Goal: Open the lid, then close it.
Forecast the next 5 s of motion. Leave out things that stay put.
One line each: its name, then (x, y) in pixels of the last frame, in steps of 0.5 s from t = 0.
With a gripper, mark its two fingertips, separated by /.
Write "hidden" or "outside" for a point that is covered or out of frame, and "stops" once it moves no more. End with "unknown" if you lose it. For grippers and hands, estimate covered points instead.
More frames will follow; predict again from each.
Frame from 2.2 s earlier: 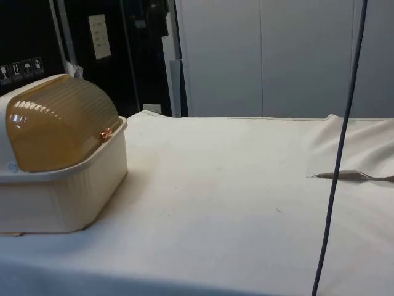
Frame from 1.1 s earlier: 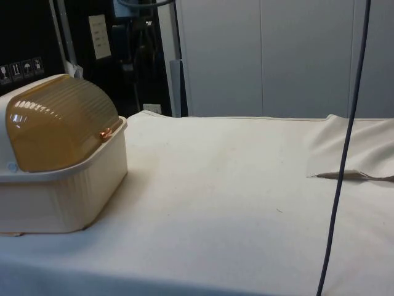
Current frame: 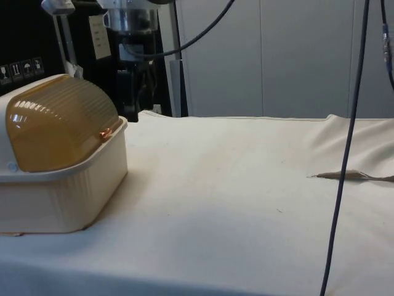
translucent amber lid: (62, 123) (62, 123) (62, 123) (62, 123) (62, 123) (55, 120) (48, 117) (48, 115) (47, 113) (42, 112) (36, 112)
black two-finger gripper: (132, 120)/(147, 107) (128, 127)/(141, 117) (128, 129)/(136, 115) (122, 132)/(128, 115) (110, 138)/(116, 122) (103, 131)/(110, 116) (97, 124)/(104, 109) (90, 113)/(98, 100) (81, 103)/(89, 90) (68, 94)/(77, 82) (55, 87)/(64, 75)

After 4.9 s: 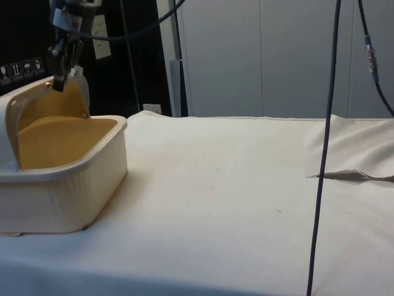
black two-finger gripper: (58, 89)/(67, 76) (46, 78)/(54, 68) (35, 57)/(42, 49) (28, 34)/(34, 28) (22, 26)/(27, 21) (13, 26)/(18, 21) (5, 32)/(10, 28) (4, 46)/(10, 41) (11, 55)/(16, 50) (18, 62)/(23, 57) (24, 74)/(29, 69)

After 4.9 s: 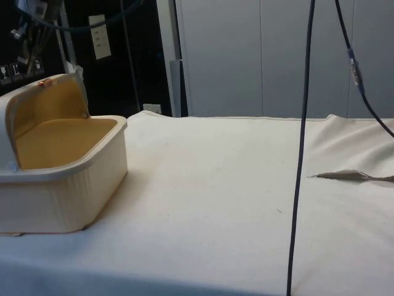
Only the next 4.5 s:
translucent amber lid: (33, 112) (33, 112) (36, 112) (42, 112) (47, 113) (52, 119) (62, 123) stops
black two-finger gripper: (23, 72)/(28, 67) (28, 81)/(34, 75) (37, 85)/(42, 79) (49, 89)/(54, 83) (64, 94)/(68, 89) (87, 115)/(91, 109) (107, 135)/(110, 128) (125, 153)/(127, 146) (133, 142)/(135, 134) (139, 131)/(140, 124)

